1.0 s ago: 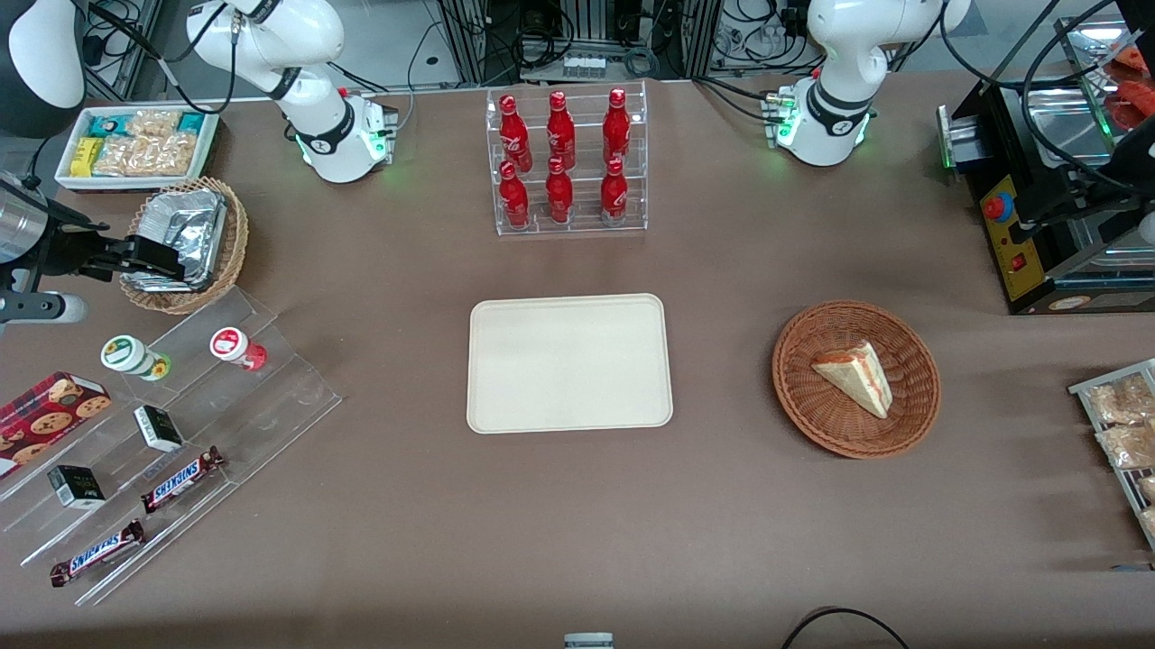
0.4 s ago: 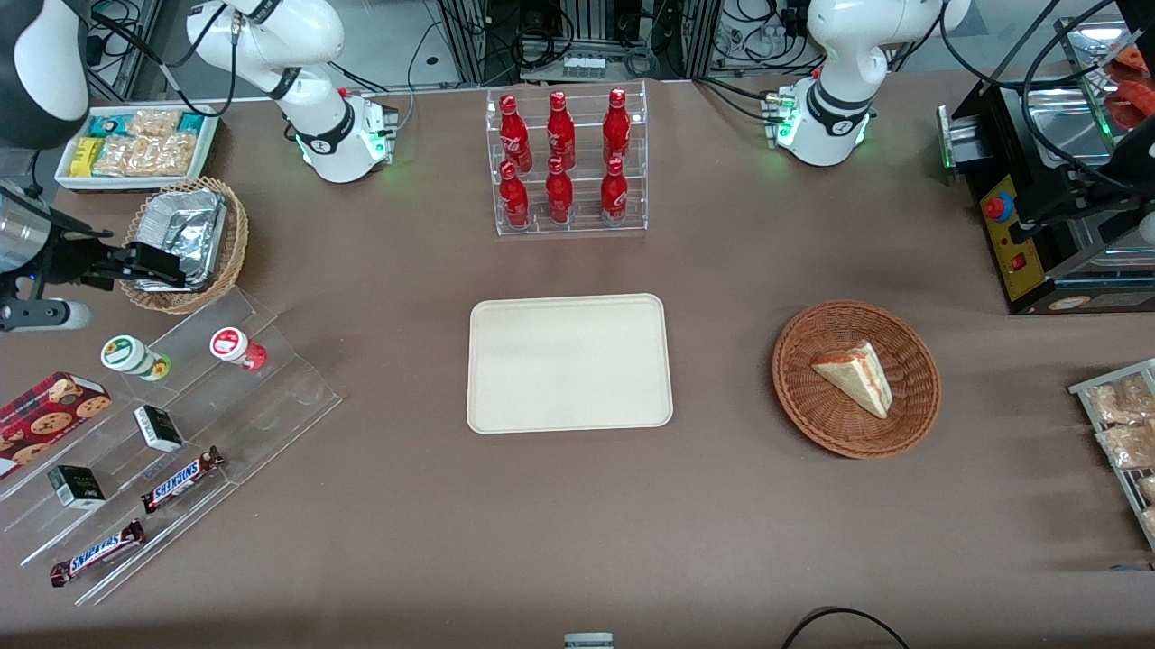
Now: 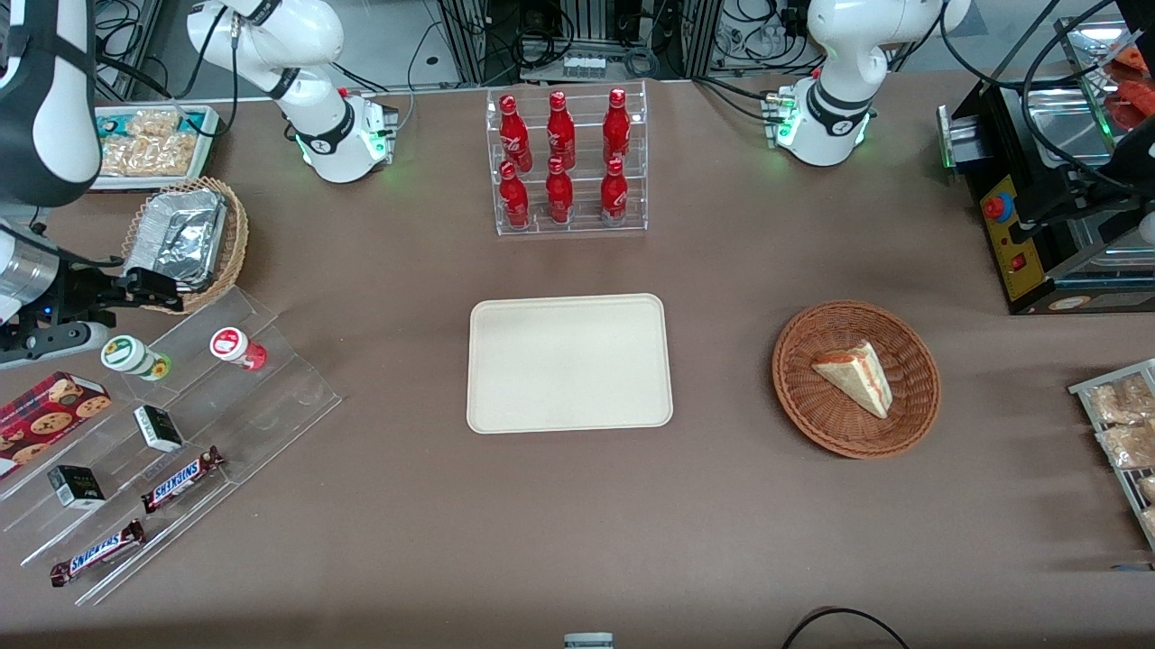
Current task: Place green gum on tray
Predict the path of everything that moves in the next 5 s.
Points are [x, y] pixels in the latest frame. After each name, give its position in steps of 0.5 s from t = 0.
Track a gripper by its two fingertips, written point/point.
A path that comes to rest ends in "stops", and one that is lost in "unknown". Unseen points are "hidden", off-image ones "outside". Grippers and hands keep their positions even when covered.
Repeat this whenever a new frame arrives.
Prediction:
green gum container: [134, 357] [134, 357] [134, 357] [134, 357] [134, 357] [134, 357] [136, 363] [185, 370] [282, 365] hidden hidden
gripper: [118, 320]/[180, 306] [97, 343]/[155, 315] [89, 362]/[141, 326] [90, 375]/[139, 338] [102, 377]/[150, 341] [116, 370]/[150, 345] [118, 372]/[147, 349] [158, 380]/[188, 357] [266, 373]/[298, 353] [381, 349]/[414, 338] [480, 346]/[511, 342]

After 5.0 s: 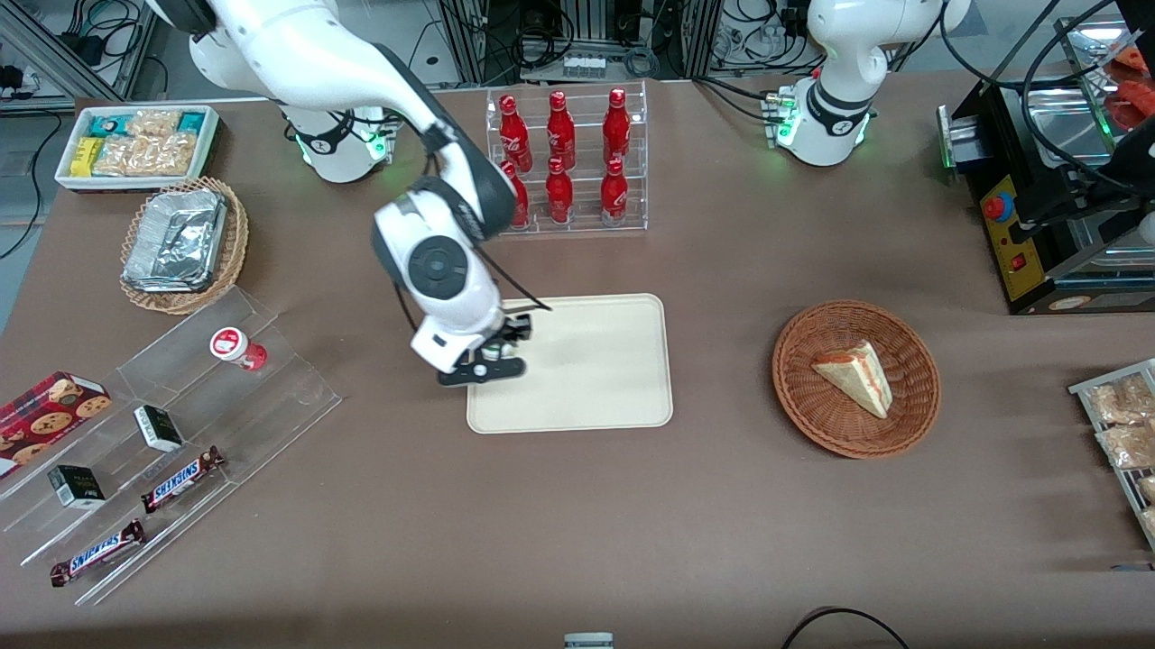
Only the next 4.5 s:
gripper: [480, 346]/[511, 342] [537, 352]/[567, 350] [545, 355]/[574, 355] [549, 356]/[581, 355] [543, 357]/[590, 356] [539, 356]/[587, 354] [493, 341]/[546, 333] [403, 350]/[458, 335] [299, 373]/[357, 359] [234, 363]/[292, 353]

